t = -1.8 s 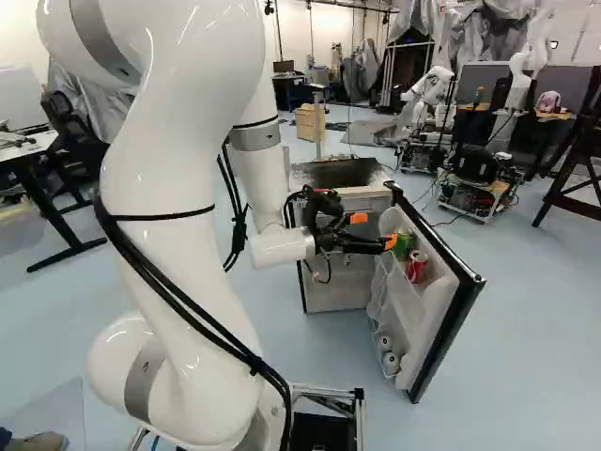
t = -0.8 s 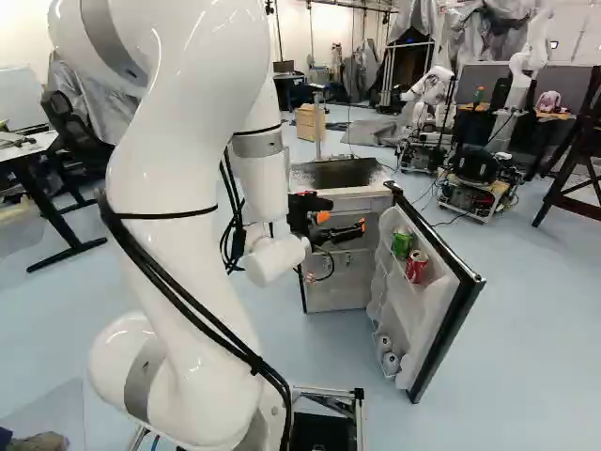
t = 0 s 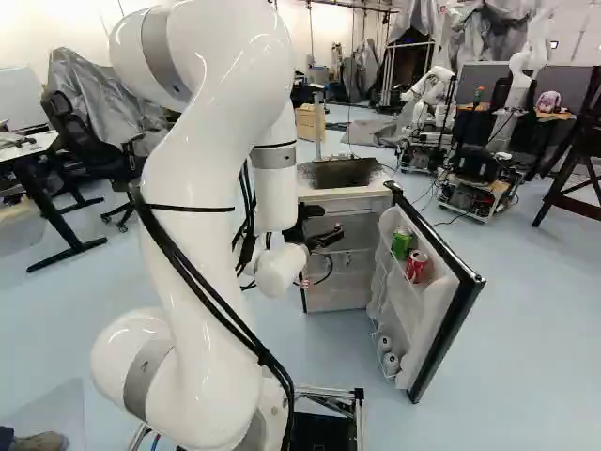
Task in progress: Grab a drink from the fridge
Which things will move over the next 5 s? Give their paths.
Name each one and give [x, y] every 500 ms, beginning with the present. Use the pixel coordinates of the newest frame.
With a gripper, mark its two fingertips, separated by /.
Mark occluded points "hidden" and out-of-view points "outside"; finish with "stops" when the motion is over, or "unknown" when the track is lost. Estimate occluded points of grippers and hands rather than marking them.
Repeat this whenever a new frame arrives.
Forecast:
black gripper with orange fingertips: [301, 222]/[340, 226] [308, 232]/[347, 238] [314, 238]/[352, 243] [324, 242]/[360, 249] [336, 244]/[369, 253] [353, 246]/[380, 260] [366, 247]/[389, 267] [369, 244]/[390, 266] [368, 238]/[389, 259] [366, 232]/[386, 252] [371, 230]/[390, 249]

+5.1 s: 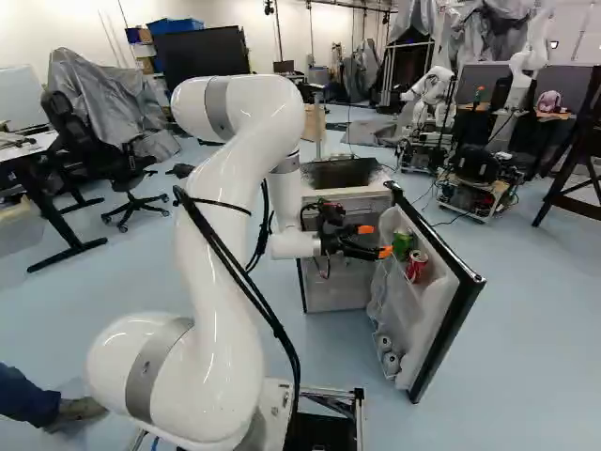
black gripper with orange fingertips: [373, 229]/[392, 249] [377, 234]/[397, 255] [381, 238]/[402, 261] [384, 241]/[405, 268] [388, 238]/[408, 271] [395, 240]/[414, 274] stops

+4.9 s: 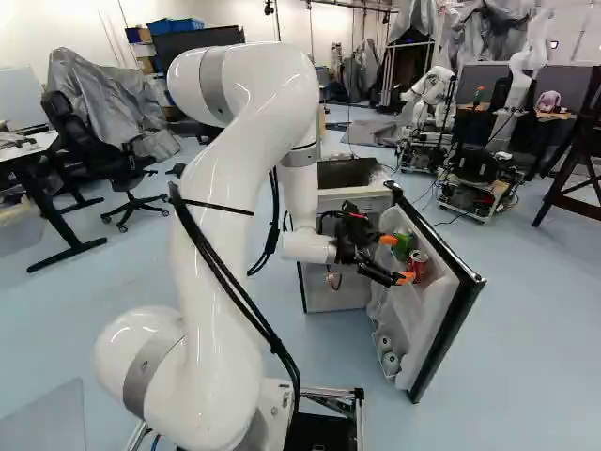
black gripper with orange fingertips: [396, 241]/[414, 275] [393, 238]/[410, 274] [390, 236]/[406, 273] [390, 234]/[407, 271] [395, 235]/[412, 272] [402, 240]/[420, 278] [405, 240]/[423, 279] [408, 240]/[427, 280] [411, 241]/[429, 280] [417, 247]/[431, 273] [420, 250]/[432, 268]

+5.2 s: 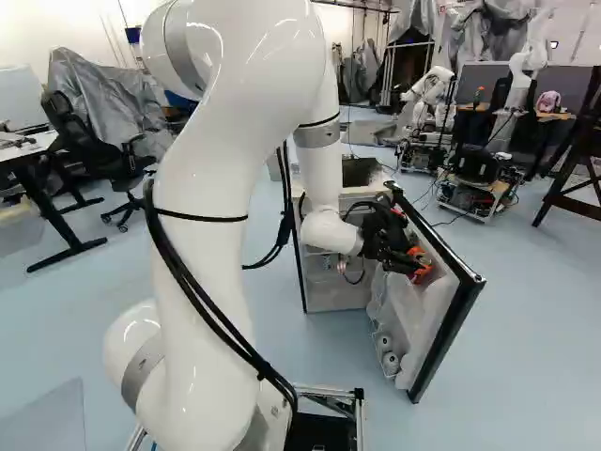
red soda can: [419, 268] [417, 268] [412, 266] [407, 261] [398, 253] [383, 243] [365, 232] [353, 226] [341, 221] [331, 218] [321, 216]
black gripper with orange fingertips: [420, 250]/[432, 268] [419, 250]/[430, 268] [414, 248]/[425, 266] [409, 244]/[419, 261] [399, 234]/[410, 252] [381, 225]/[394, 241] [362, 216]/[377, 229] [348, 211]/[364, 222] [334, 207]/[351, 216] [323, 204]/[341, 213] [312, 204]/[330, 211]

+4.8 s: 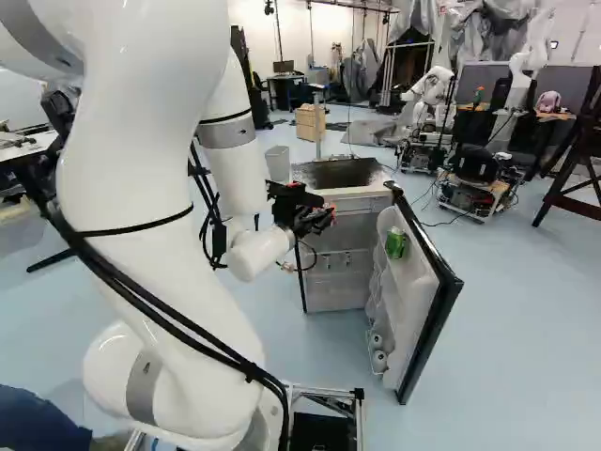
red soda can: [325, 216] [314, 216] [303, 215] [295, 214] [295, 210] [300, 207] [304, 205] [307, 205] [308, 204] [310, 200] [311, 191]
black gripper with orange fingertips: [316, 204]/[334, 211] [305, 204]/[324, 210] [294, 205]/[314, 209] [284, 203]/[305, 206] [285, 198]/[307, 201] [289, 195]/[310, 199] [293, 194]/[314, 198] [296, 193]/[317, 196] [299, 192]/[320, 194] [301, 188]/[322, 190] [301, 178]/[322, 180]

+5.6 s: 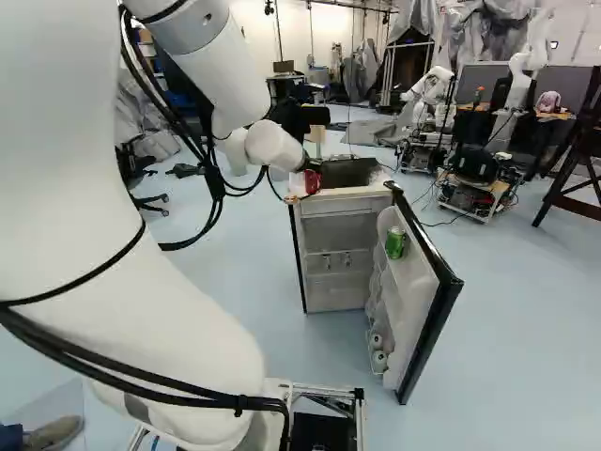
black gripper with orange fingertips: [302, 166]/[322, 168] [302, 162]/[322, 164] [303, 162]/[323, 163] [303, 164]/[323, 166] [302, 165]/[323, 167] [301, 165]/[326, 167] [298, 165]/[330, 166] [296, 165]/[334, 166] [293, 167]/[336, 168] [306, 169]/[348, 172] [316, 171]/[358, 175]

